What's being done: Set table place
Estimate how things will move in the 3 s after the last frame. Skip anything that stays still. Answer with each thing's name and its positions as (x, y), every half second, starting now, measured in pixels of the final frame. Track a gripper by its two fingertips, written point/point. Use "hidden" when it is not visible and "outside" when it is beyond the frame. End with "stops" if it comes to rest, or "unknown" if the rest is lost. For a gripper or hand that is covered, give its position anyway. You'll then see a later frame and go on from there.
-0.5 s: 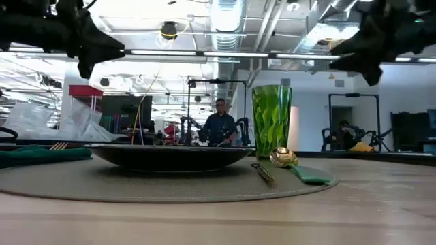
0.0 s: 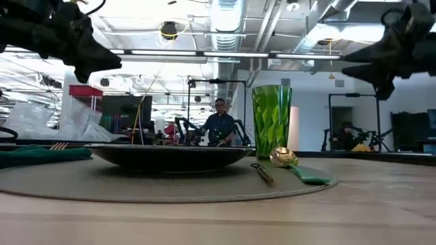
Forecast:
left gripper: (121, 59)/(121, 66) (109, 78)/(108, 86) (97, 97)/(96, 105) (88, 108)/(86, 116) (81, 115)/(79, 122) (78, 117)/(76, 125) (78, 117)/(76, 125)

